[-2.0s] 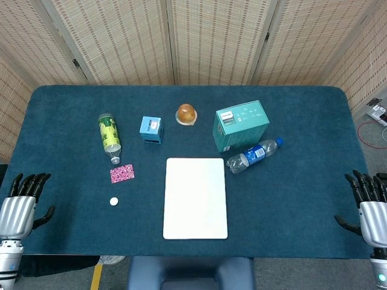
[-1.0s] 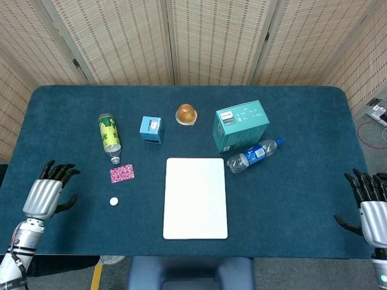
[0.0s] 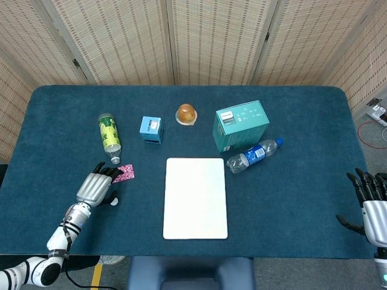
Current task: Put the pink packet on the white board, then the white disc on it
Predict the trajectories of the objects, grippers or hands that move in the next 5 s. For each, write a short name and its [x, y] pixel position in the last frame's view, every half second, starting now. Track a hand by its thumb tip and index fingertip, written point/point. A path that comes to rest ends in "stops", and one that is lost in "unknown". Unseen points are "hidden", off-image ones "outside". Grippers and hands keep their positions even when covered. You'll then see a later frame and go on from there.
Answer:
pink patterned packet: [122, 173] [122, 173] [122, 173] [123, 174] [124, 175] [124, 176] [125, 176] [125, 176] [126, 182] stops
green-labelled plastic bottle: [109, 137] [109, 137] [109, 137] [109, 136] [109, 136] [109, 136] [105, 135] [96, 142] stops
left robot hand: [116, 192]/[123, 172] [119, 192]/[125, 171] [119, 188]/[125, 168] [119, 185]/[124, 165] [123, 186]/[128, 167] [128, 192]/[133, 170] [127, 188]/[131, 166] [128, 190]/[132, 169] [131, 194]/[136, 175] [129, 192]/[135, 175] [124, 192]/[131, 175]
right robot hand: [337, 216]/[347, 173] [338, 216]/[349, 174] [340, 217]/[351, 175] [341, 218]/[353, 175] [341, 218]/[353, 176] [341, 218]/[354, 176] [343, 219]/[356, 177] stops

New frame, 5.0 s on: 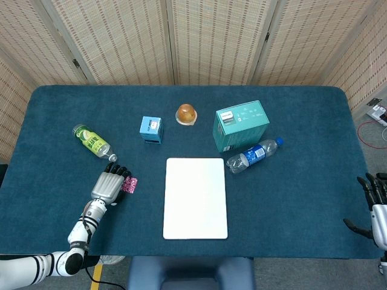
pink patterned packet: [126, 184] [126, 184] [126, 184] [135, 185] [163, 194] [178, 198] [179, 195] stops
left robot hand: [124, 192]/[131, 175] [124, 192]/[130, 175] [124, 192]/[129, 175] [133, 192]/[139, 175] [159, 199]/[168, 185] [174, 203]/[184, 189] [167, 202]/[178, 185] [136, 202]/[145, 184] [116, 205]/[123, 188] [113, 206]/[119, 190] [113, 206]/[119, 191]
right robot hand: [343, 219]/[357, 178] [344, 220]/[358, 178] [345, 220]/[359, 178] [345, 220]/[360, 178] [348, 221]/[364, 180] [351, 222]/[367, 181] [350, 221]/[367, 180] [345, 219]/[360, 177] stops

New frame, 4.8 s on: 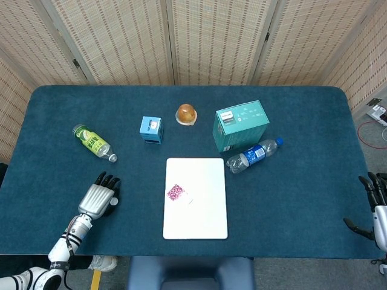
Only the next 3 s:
small white disc: [114, 201] [114, 201] [128, 197] [167, 198] [181, 199] stops
left robot hand: [114, 206]/[119, 190] [113, 205]/[119, 191] [126, 202]/[133, 188] [166, 204]/[175, 190] [179, 204]/[189, 190] [182, 203]/[193, 188] [166, 193]/[177, 172]
right robot hand: [343, 219]/[359, 176] [345, 219]/[360, 177] [345, 219]/[360, 177] [349, 220]/[366, 178] [351, 221]/[368, 179] [353, 221]/[371, 180] [355, 221]/[373, 180]

